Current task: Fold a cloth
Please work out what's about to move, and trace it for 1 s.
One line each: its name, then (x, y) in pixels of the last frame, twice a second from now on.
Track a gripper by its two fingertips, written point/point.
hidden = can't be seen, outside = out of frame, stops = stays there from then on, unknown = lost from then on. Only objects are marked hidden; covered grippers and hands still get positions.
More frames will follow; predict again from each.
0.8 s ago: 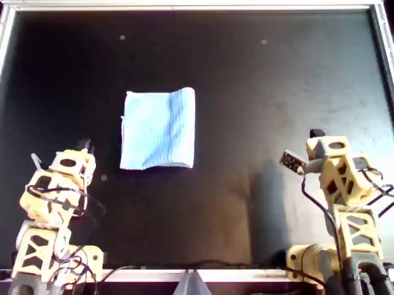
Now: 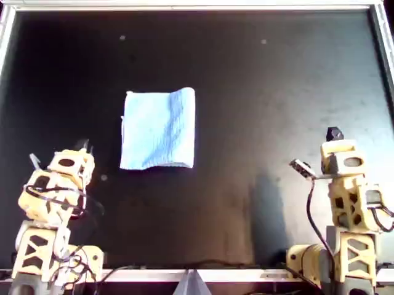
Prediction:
left gripper: (87, 140)/(92, 146) (79, 156)/(83, 157) (71, 177)/(75, 178)
right gripper: (331, 127)/(335, 127) (318, 157)/(321, 156) (310, 177)/(313, 176)

